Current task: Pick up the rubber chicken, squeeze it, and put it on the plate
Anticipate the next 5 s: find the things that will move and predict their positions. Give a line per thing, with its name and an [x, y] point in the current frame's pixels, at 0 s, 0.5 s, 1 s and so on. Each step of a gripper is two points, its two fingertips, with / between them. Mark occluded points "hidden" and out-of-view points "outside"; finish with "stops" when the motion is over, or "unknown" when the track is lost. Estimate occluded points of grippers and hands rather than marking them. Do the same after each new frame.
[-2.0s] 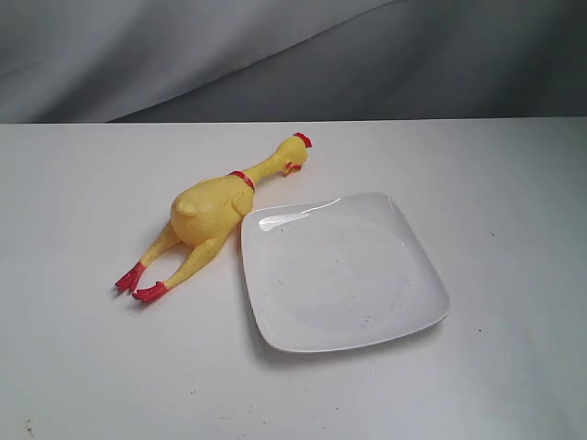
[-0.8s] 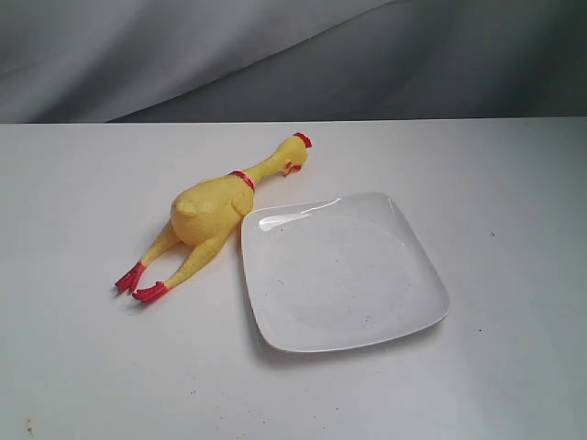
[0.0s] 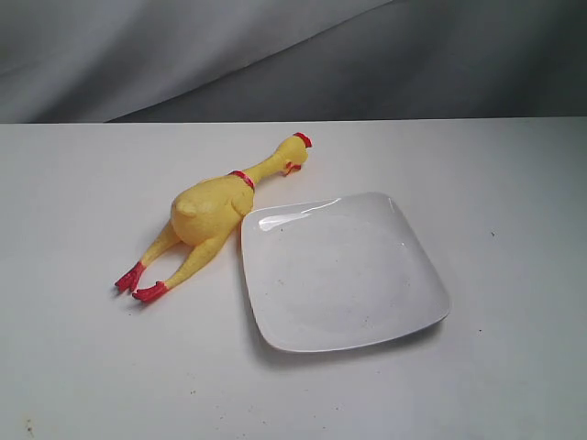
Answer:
robot's right gripper: outside [537, 45]/[537, 45] [416, 107]/[421, 102] [319, 154]/[330, 107] [290, 187]/[289, 143] [268, 179]/[265, 137] [255, 190]/[252, 154] [253, 172]/[252, 167] [242, 177]/[242, 177] [179, 230]/[210, 202] [163, 251]/[210, 227]

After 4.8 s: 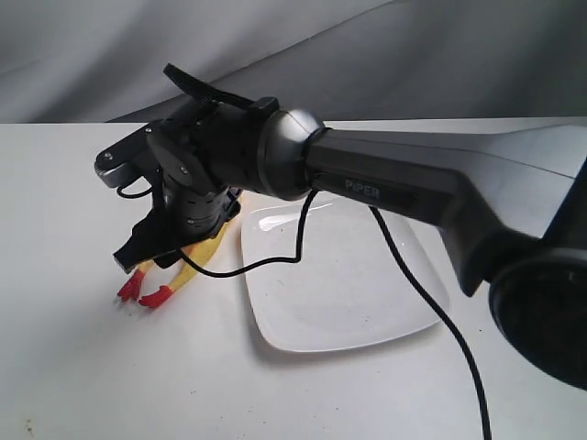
yellow rubber chicken: [204, 212] [203, 210] [203, 210] [203, 210] [185, 206] [163, 167] [232, 125] [323, 223] [325, 238] [321, 240] [317, 243]
robot's left gripper: outside outside outside outside outside outside outside outside outside outside outside/[45, 285]
robot's right gripper: [166, 254]/[206, 224] [163, 255]/[213, 241] [182, 249]/[226, 240] [183, 245]/[226, 236] [193, 251]/[206, 248] [192, 177]/[203, 172] [288, 97]/[297, 86] [439, 221]/[444, 206] [419, 216]/[425, 202] [418, 217]/[424, 202] [410, 225]/[416, 211]

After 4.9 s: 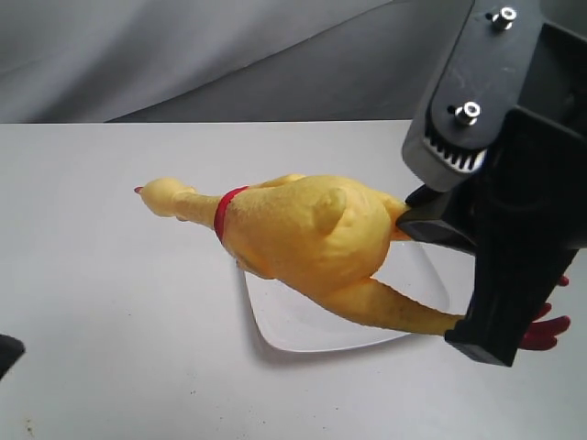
yellow rubber chicken: [317, 242] [314, 249] [311, 257] [328, 270] [315, 269] [314, 270] [314, 271] [315, 276] [317, 282] [313, 273] [320, 272]
robot's left gripper: outside/[14, 287] [133, 142]/[166, 243] [231, 179]/[245, 278] [257, 219]/[263, 257] [250, 182]/[270, 280] [254, 195]/[269, 253] [257, 215]/[264, 257] [247, 167]/[282, 282] [259, 234]/[263, 265] [237, 172]/[280, 284] [252, 215]/[264, 254]
robot's right gripper: [410, 225]/[416, 211] [401, 235]/[407, 221] [400, 236]/[406, 222] [399, 241]/[404, 229] [397, 240]/[402, 228] stops

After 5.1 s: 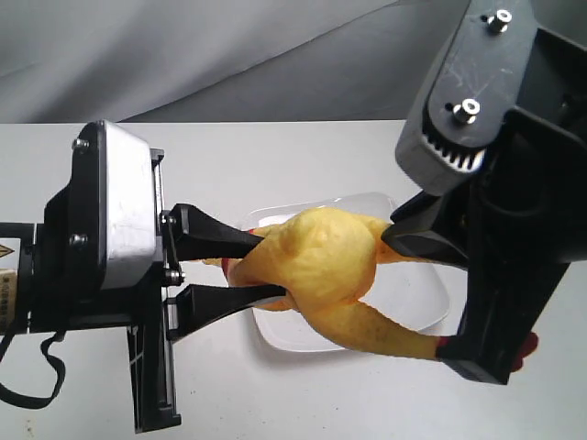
yellow rubber chicken: [321, 272] [315, 251] [315, 230] [316, 209] [320, 207] [328, 236] [335, 264] [338, 275] stops
white square plate: [341, 272] [341, 272] [341, 272] [341, 272] [340, 271] [336, 268] [333, 265] stops
robot's left gripper: [253, 218]/[265, 257] [232, 186]/[270, 268] [157, 102]/[192, 155] outside outside outside stops
robot's right gripper: [393, 240]/[398, 229] [390, 234]/[395, 223] [348, 183]/[354, 174] [380, 177]/[387, 172] [378, 212]/[384, 207] [378, 274]/[384, 270] [380, 289]/[405, 269] [526, 66]/[526, 66] outside outside outside

